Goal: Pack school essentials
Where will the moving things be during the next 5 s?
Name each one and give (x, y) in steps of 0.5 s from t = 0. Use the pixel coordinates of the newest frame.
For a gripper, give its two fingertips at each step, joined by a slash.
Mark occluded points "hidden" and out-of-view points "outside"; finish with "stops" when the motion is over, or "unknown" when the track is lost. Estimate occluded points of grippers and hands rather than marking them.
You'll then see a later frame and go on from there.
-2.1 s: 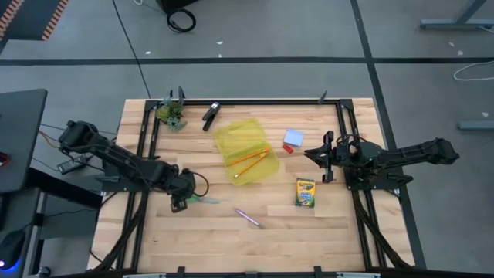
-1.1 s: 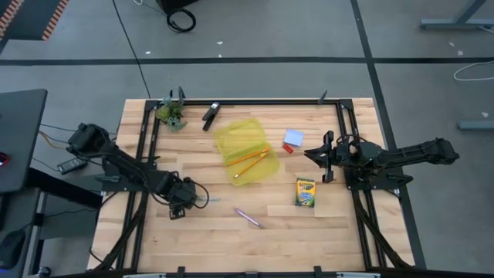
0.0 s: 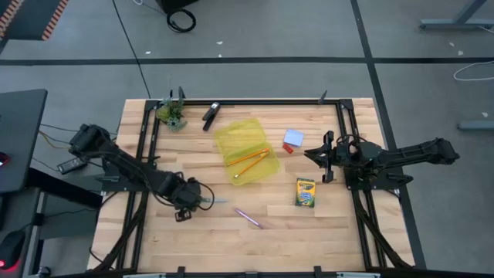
green-handled scissors: (205, 200) (215, 185) (230, 168) (252, 159) (258, 157) (255, 162) (252, 167) (251, 172) hidden (251, 172) (251, 172)
robot's left gripper: (186, 199)/(187, 203) (198, 192)/(199, 196) (212, 172)/(214, 175) (234, 161)/(236, 164) (242, 161)/(244, 164) (237, 168)/(239, 171) (235, 168)/(238, 172) (236, 166)/(240, 173) (253, 189)/(253, 196) (246, 213)/(244, 221) (249, 216)/(247, 223)

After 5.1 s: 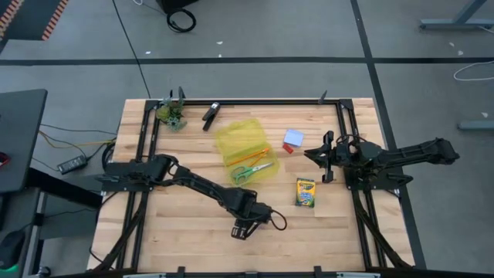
robot's left gripper: (249, 216)/(247, 223) (246, 218)/(246, 219) (248, 210)/(248, 210) (252, 184)/(252, 185) (252, 161)/(252, 162) (250, 156)/(251, 159) (250, 155)/(251, 160) (254, 156)/(254, 159) (258, 168)/(257, 170) (243, 175)/(243, 177) (221, 173)/(221, 174)

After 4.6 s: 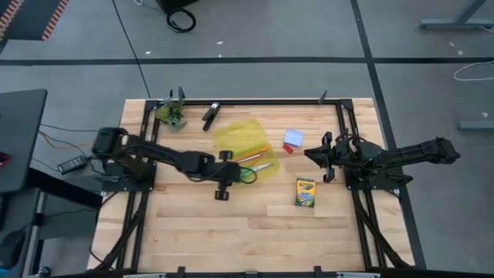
robot's left gripper: (237, 177)/(237, 178) (218, 171)/(218, 171) (208, 163)/(208, 163) (200, 155)/(200, 155) (194, 154)/(194, 154) (193, 153)/(194, 155) (194, 156)/(194, 156) stops
robot's right gripper: (304, 153)/(304, 151) (302, 155)/(302, 152) (294, 162)/(294, 156) (295, 173)/(297, 167) (307, 190)/(313, 186) (305, 196)/(319, 193) (289, 195)/(306, 191) (296, 193)/(316, 190) stops

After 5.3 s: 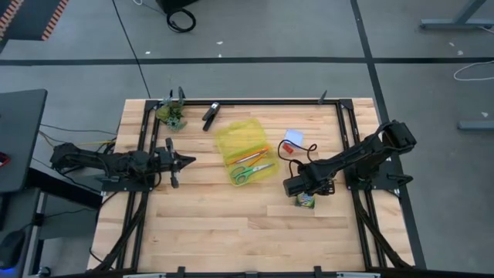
box of crayons: (306, 194) (306, 194) (306, 194) (306, 194) (306, 194) (306, 194) (303, 195) (295, 198) (286, 199) stops
robot's right gripper: (297, 193)/(316, 193) (295, 194)/(314, 195) (296, 194)/(315, 195) (296, 194)/(315, 194) (296, 195)/(314, 194) (296, 195)/(313, 194) (293, 195)/(310, 194) (286, 199)/(302, 198) (278, 197)/(295, 196) (268, 189)/(285, 187) (263, 178)/(280, 174)

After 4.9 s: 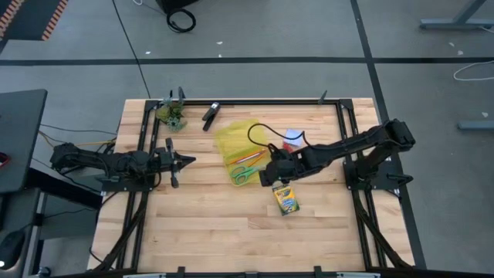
robot's right gripper: (264, 180)/(280, 177) (263, 174)/(279, 170) (263, 172)/(279, 168) (261, 168)/(277, 163) (261, 163)/(277, 157) (258, 158)/(273, 150) (257, 156)/(270, 146) (257, 160)/(270, 149) (269, 162)/(282, 150) (278, 170)/(292, 159) (279, 187)/(292, 176)

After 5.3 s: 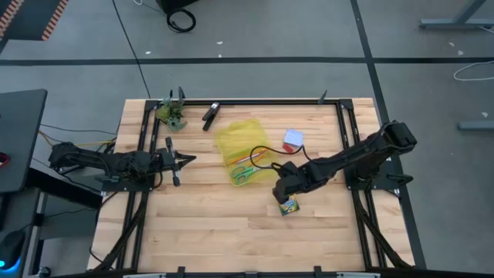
robot's right gripper: (280, 194)/(294, 183) (274, 199)/(289, 189) (273, 200)/(288, 191) (272, 199)/(287, 189) (272, 197)/(287, 187) (272, 195)/(287, 186) (274, 195)/(289, 186) (274, 195)/(289, 186) (278, 198)/(293, 190) (277, 201)/(294, 191) (276, 205)/(293, 195)

